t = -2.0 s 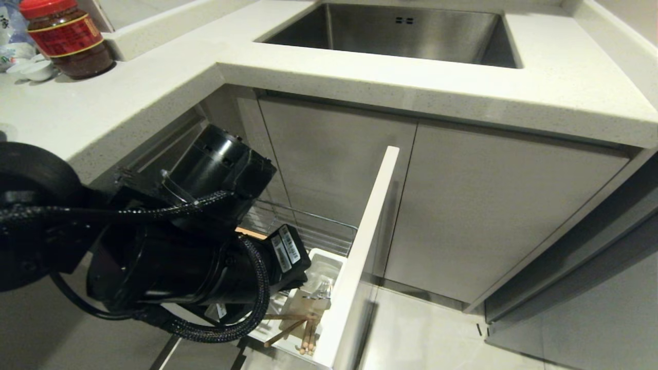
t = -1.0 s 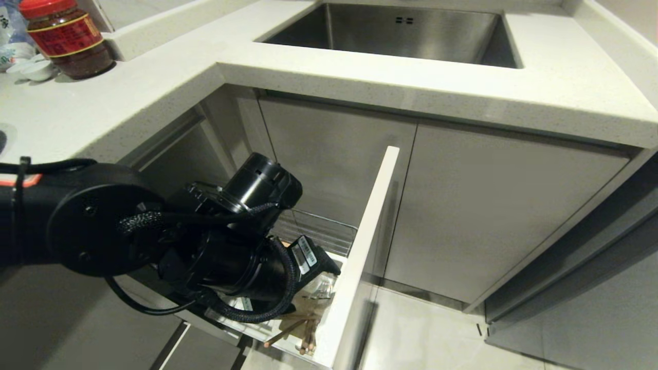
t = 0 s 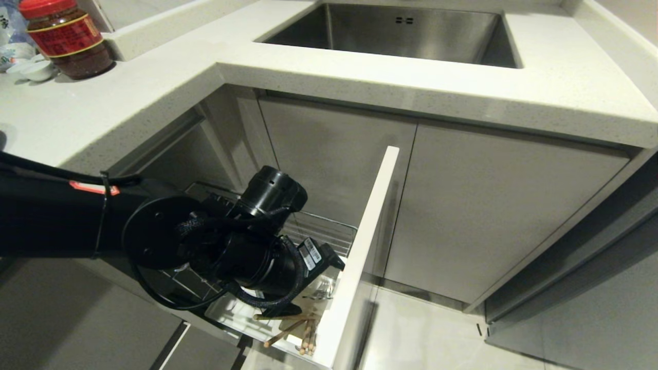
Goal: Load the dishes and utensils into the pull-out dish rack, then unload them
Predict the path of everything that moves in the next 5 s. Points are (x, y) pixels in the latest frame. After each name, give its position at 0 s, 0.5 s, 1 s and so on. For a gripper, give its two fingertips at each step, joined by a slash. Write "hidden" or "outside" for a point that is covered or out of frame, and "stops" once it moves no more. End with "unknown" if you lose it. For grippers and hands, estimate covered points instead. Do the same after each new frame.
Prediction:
metal fork: (322, 293) (322, 293) (322, 293) (324, 293) (325, 288) (320, 279) (310, 271) (287, 246) (202, 147) hidden hidden
wooden chopstick: (288, 330) (288, 330) (288, 330) (294, 332) (302, 335) stops
robot's left gripper: (298, 310)/(344, 271) (302, 315)/(348, 274) (305, 316)/(348, 278) (320, 299)/(331, 289) (324, 292)/(326, 290) (313, 278)/(315, 276) (301, 280)/(303, 278) (285, 277)/(287, 275) (204, 194)/(205, 192) outside outside

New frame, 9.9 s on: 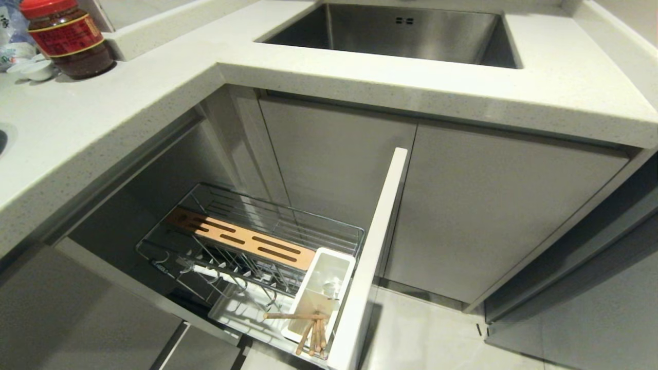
robot's left gripper: outside outside outside outside (121, 102)/(122, 101) (191, 212)/(192, 212) (198, 277)/(235, 279) (204, 315)/(259, 329) (228, 328)/(285, 344) (242, 330)/(289, 340) (278, 335)/(280, 335)

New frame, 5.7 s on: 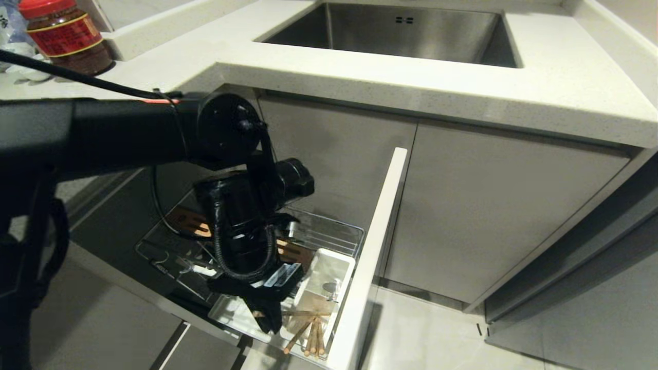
wooden chopstick: (291, 313) (252, 290) (174, 238) (82, 104) hidden hidden hidden hidden hidden hidden hidden
robot's left gripper: (270, 332)/(273, 332) (209, 308)/(212, 309) (90, 295)/(91, 298) outside outside outside outside outside outside outside outside

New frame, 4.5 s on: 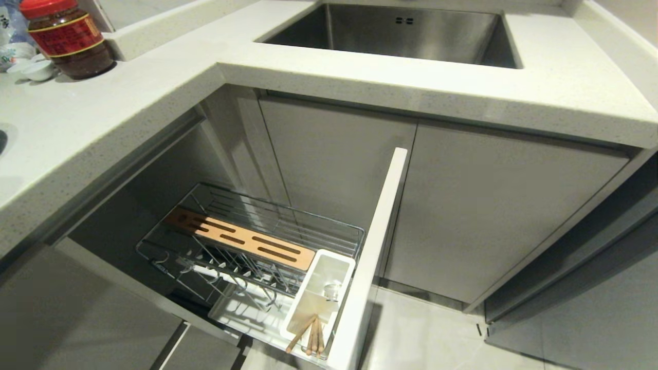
robot's left gripper: outside outside outside (17, 16)/(18, 15) (195, 191)/(196, 190) (218, 281)/(242, 283) (232, 318)/(281, 330) (242, 333)/(297, 349) (246, 343)/(301, 361) (267, 350)/(293, 358) (283, 358)/(285, 359)

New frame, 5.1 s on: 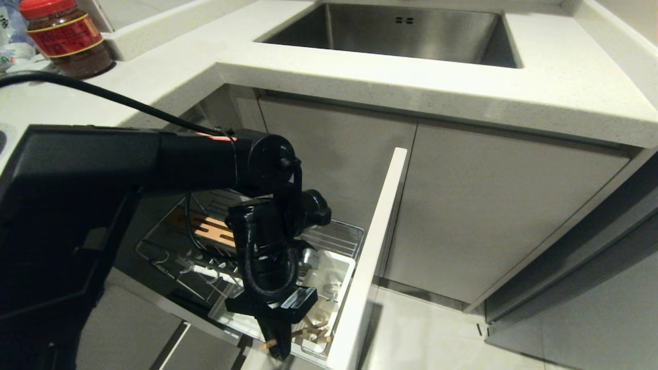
wooden chopstick: (294, 334) (259, 319) (205, 296) (125, 188) (77, 73) hidden hidden hidden hidden hidden hidden
robot's left gripper: (280, 357)/(282, 358) (245, 343)/(247, 344) (177, 328)/(179, 330) (34, 300)/(34, 303) outside outside outside outside outside outside outside

